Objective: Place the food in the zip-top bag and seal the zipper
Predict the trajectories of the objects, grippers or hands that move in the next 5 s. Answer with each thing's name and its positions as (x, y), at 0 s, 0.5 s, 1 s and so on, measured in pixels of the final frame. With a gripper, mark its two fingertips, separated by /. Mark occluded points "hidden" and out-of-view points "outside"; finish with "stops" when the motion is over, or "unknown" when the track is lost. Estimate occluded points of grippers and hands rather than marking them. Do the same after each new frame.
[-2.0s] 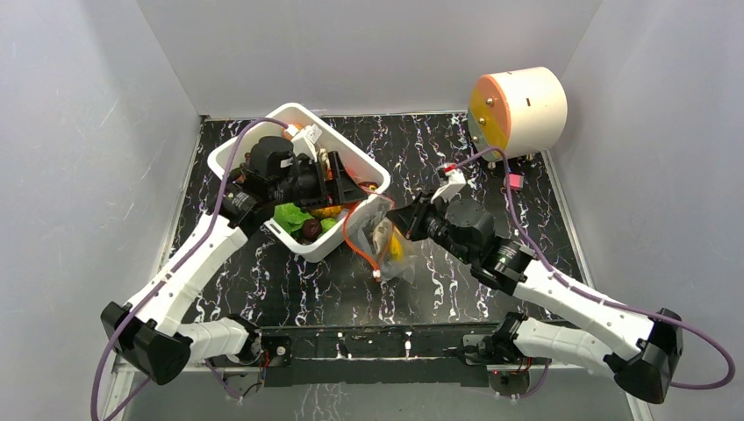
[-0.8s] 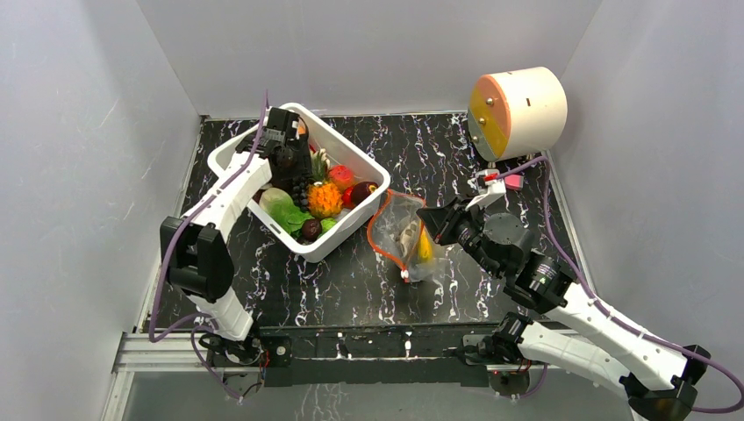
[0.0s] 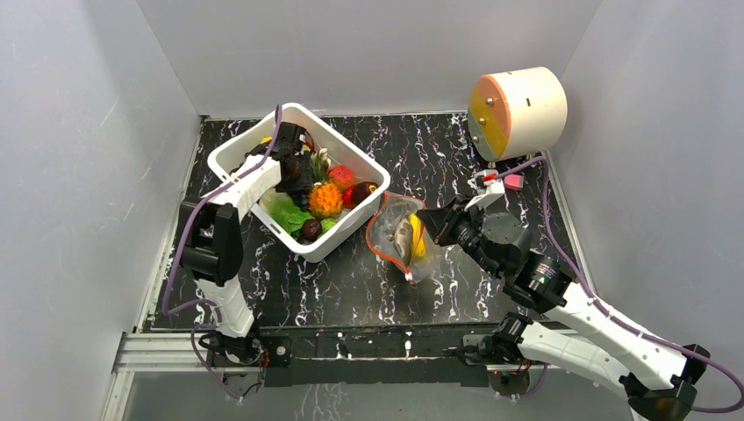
clear zip-top bag with orange zipper: (402, 237) (404, 238) (400, 238) (398, 242) (397, 239) (392, 239) (384, 236) (385, 237) (379, 243) (371, 246) (380, 246)
black grape bunch: (299, 191) (299, 191) (299, 189) (299, 184) (315, 189) (347, 208) (360, 216) (363, 226) (363, 228) (363, 227) (386, 256)
yellow banana: (417, 236) (422, 243) (415, 238) (415, 243) (414, 247) (415, 253) (397, 238) (398, 240) (399, 250) (394, 255) (408, 262)
grey toy fish: (402, 238) (406, 242) (401, 240) (400, 245) (398, 245) (397, 247) (380, 238) (382, 242) (380, 254) (373, 261) hidden
robot's left gripper: (292, 190)/(305, 189) (296, 190)/(304, 190) (294, 180)/(300, 180) (298, 177)/(302, 177) (316, 183)/(319, 183) (346, 205)/(348, 204) (357, 212)/(357, 212) (360, 223)/(360, 222) (363, 220)/(364, 219) (366, 213)/(369, 212) (363, 215)/(374, 209)
robot's right gripper: (419, 211)/(419, 211) (418, 211)/(418, 211) (417, 215)/(417, 215) (413, 216)/(413, 216) (408, 213)/(408, 213) (399, 207)/(399, 207) (395, 206)/(395, 206) (394, 206)/(394, 206) (378, 214)/(378, 214) (378, 213)/(378, 213) (389, 209)/(389, 209)

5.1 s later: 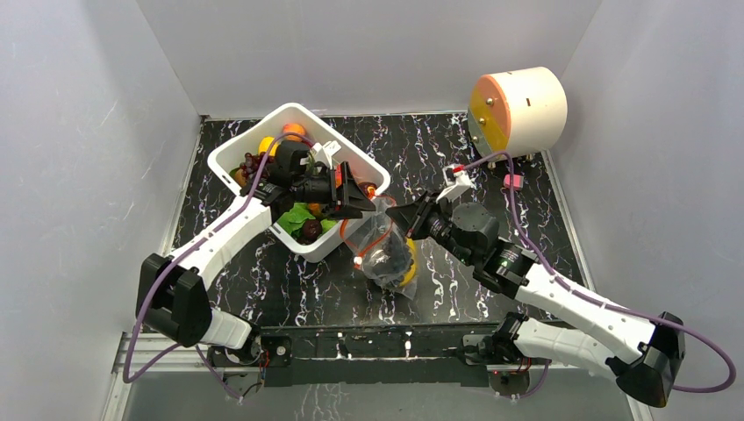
clear zip-top bag with orange zipper: (381, 247) (394, 237) (417, 238) (413, 238) (416, 240) (415, 240) (415, 242) (413, 242) (409, 242) (404, 242) (399, 242)
black grape bunch: (389, 261) (400, 237) (424, 237) (417, 235) (423, 237) (419, 235) (421, 238) (416, 237) (412, 241) (408, 246) (404, 251)
toy pineapple: (323, 191) (323, 191) (323, 191) (323, 191) (323, 191) (323, 191) (321, 189) (317, 178) (330, 182) (350, 193) (370, 205)
grey toy fish: hidden (388, 250) (414, 251) (407, 251) (412, 253) (411, 253) (411, 255) (408, 254) hidden hidden hidden
robot's left gripper: (363, 215)/(374, 209) (354, 193)/(368, 191) (301, 180)/(332, 178) (303, 187)/(335, 185) (307, 193)/(338, 191) (308, 192)/(336, 191) (305, 190)/(333, 189) (299, 178)/(329, 176) (325, 183)/(348, 180) (350, 203)/(362, 198) (363, 215)/(374, 211)
robot's right gripper: (389, 209)/(389, 209) (411, 209)/(411, 209) (431, 209)/(431, 209) (434, 210)/(434, 210) (433, 210)/(433, 210) (434, 210)/(434, 210) (434, 210)/(434, 210) (428, 212)/(428, 212) (422, 211)/(422, 211) (418, 209)/(418, 209) (412, 208)/(412, 208)

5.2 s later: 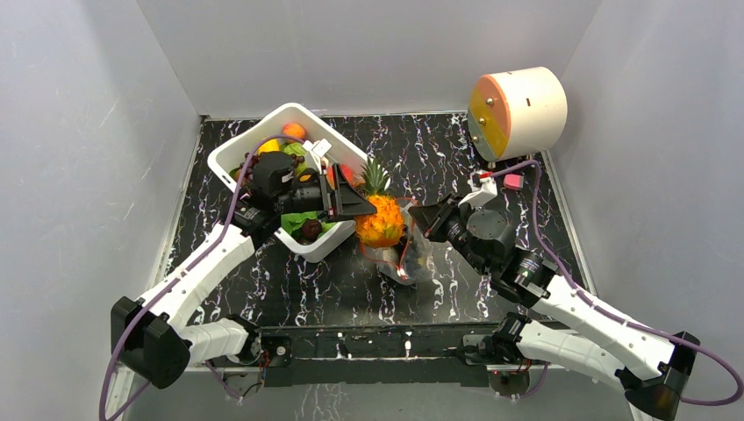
toy pineapple: (379, 209) (379, 211) (379, 212) (380, 217) (381, 224) (380, 227) (381, 229) (387, 233) (392, 236) (397, 239) (401, 241)
yellow banana: hidden hidden (414, 265) hidden hidden hidden hidden hidden (424, 260) (428, 258) (433, 256)
robot's left gripper: (363, 214)/(375, 210) (362, 214)/(377, 215) (364, 214)/(380, 219) (365, 216)/(380, 222) (365, 230)/(375, 243) (368, 220)/(375, 240) (365, 220)/(373, 246) (364, 208)/(376, 232) (346, 214)/(358, 220) (360, 233)/(369, 234) (377, 230)/(377, 230)

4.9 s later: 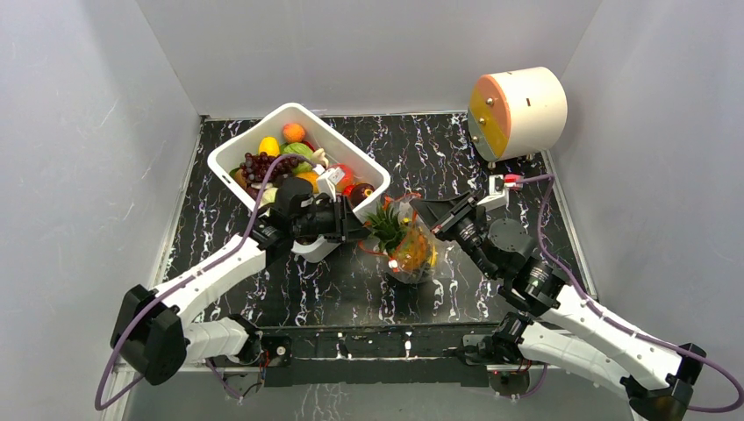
clear zip-top bag with orange zipper: (401, 240) (402, 233) (402, 224) (398, 222) (402, 232) (398, 242) (395, 249) stops
black grape bunch: (408, 268) (409, 263) (408, 256) hidden hidden hidden (401, 290) (403, 288) (406, 286) stops
toy pineapple: (401, 241) (403, 238) (408, 230) (398, 231) (400, 239) (399, 247) (398, 255) stops
yellow banana: (431, 256) (430, 243) (423, 218) (412, 222) (414, 231) hidden hidden hidden hidden hidden hidden
robot's left gripper: (370, 234)/(372, 235) (388, 186)/(388, 186) (376, 203)/(376, 203) (386, 191)/(386, 191) (393, 210)/(393, 210) (370, 201)/(381, 210) (371, 218)/(379, 231) (375, 227)/(379, 234) (376, 220)/(386, 231) (356, 226)/(368, 233) (372, 240)/(377, 242)
robot's right gripper: (413, 200)/(413, 200) (412, 189)/(412, 189) (426, 194)/(426, 194) (423, 186)/(423, 186) (423, 213)/(423, 213) (422, 220)/(422, 220) (417, 218)/(417, 218) (410, 220)/(410, 220) stops

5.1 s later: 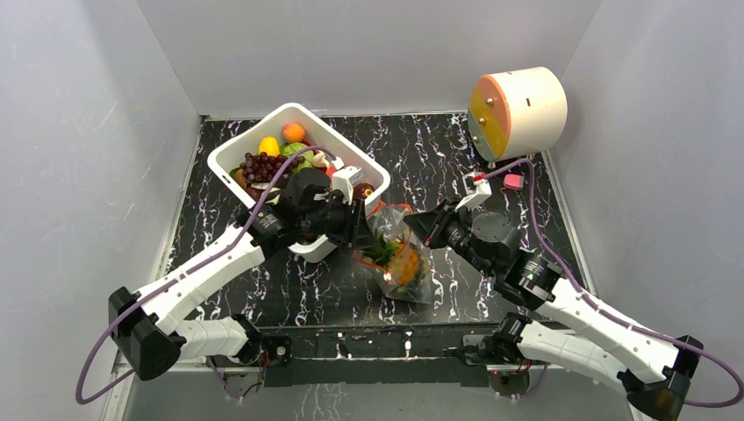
clear zip-top bag with orange zipper: (395, 252) (392, 252) (389, 252) (384, 255) (380, 257) (379, 257) (381, 256) (383, 257) (386, 261) (391, 267) (395, 271)
black grape bunch: (410, 283) (406, 281) (398, 281) (395, 285) (392, 288) (391, 288) (392, 287) (394, 288) (396, 290) stops
toy pineapple: (395, 259) (393, 254) (389, 248) (383, 253) (378, 259) (376, 259) (377, 257) (379, 258) (381, 261) (383, 265) (386, 268)
yellow banana: hidden hidden (410, 280) (408, 283) (405, 286) (403, 287) (404, 286) (407, 286) (409, 289) (411, 295) (413, 301)
robot's left gripper: (371, 239)/(377, 242) (396, 221)/(396, 221) (398, 212)/(398, 212) (387, 229)/(387, 229) (387, 232)/(400, 237) (358, 187)/(376, 194) (340, 227)/(351, 230) (359, 228)/(365, 229) (391, 223)/(391, 223) (401, 220)/(401, 220) (383, 217)/(400, 221)
robot's right gripper: (407, 216)/(407, 216) (393, 225)/(393, 225) (394, 218)/(394, 218) (390, 221)/(390, 221) (392, 221)/(392, 221) (397, 216)/(397, 216) (398, 216)/(398, 216) (398, 216)/(398, 216) (391, 220)/(391, 220) (386, 226)/(386, 226) (405, 221)/(405, 221)

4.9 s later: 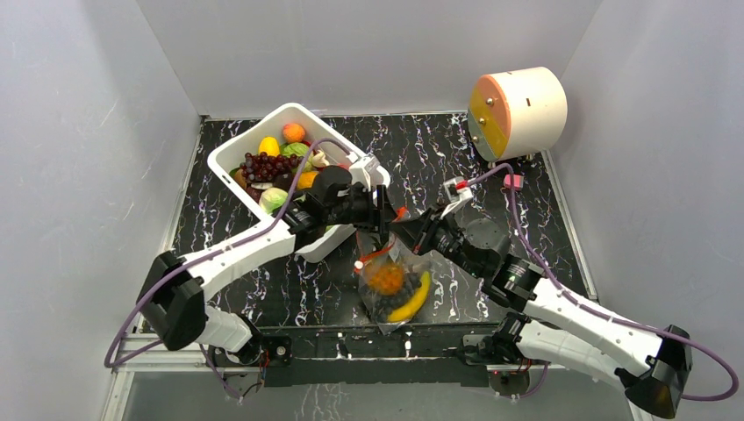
clear zip-top bag with orange zipper: (394, 272) (399, 266) (404, 260) (404, 247) (403, 234) (407, 237) (410, 241) (409, 245) (407, 250) stops
black grape bunch: (398, 295) (404, 291) (410, 286) (404, 275) (398, 264) (405, 271) (413, 278) (419, 282) (422, 286) stops
toy pineapple: (385, 269) (390, 261) (396, 254) (400, 244) (405, 234) (406, 238) (408, 243) (409, 249) (408, 253) stops
yellow banana: (413, 301) (417, 298) (421, 296) hidden hidden hidden (432, 276) (436, 277) stops
robot's left gripper: (394, 224)/(405, 226) (368, 199)/(387, 205) (361, 227)/(379, 233) (395, 217)/(395, 217) (394, 231)/(394, 231) (402, 223)/(402, 223) (391, 228)/(392, 228) (368, 218)/(384, 223) (316, 187)/(334, 190) (316, 172)/(333, 174) (309, 155)/(325, 157)
robot's right gripper: (391, 223)/(391, 223) (414, 229)/(414, 229) (424, 229)/(424, 229) (415, 221)/(415, 221) (428, 217)/(428, 217) (439, 207)/(439, 207) (436, 214)/(436, 214) (433, 217)/(433, 217) (432, 218)/(432, 218) stops

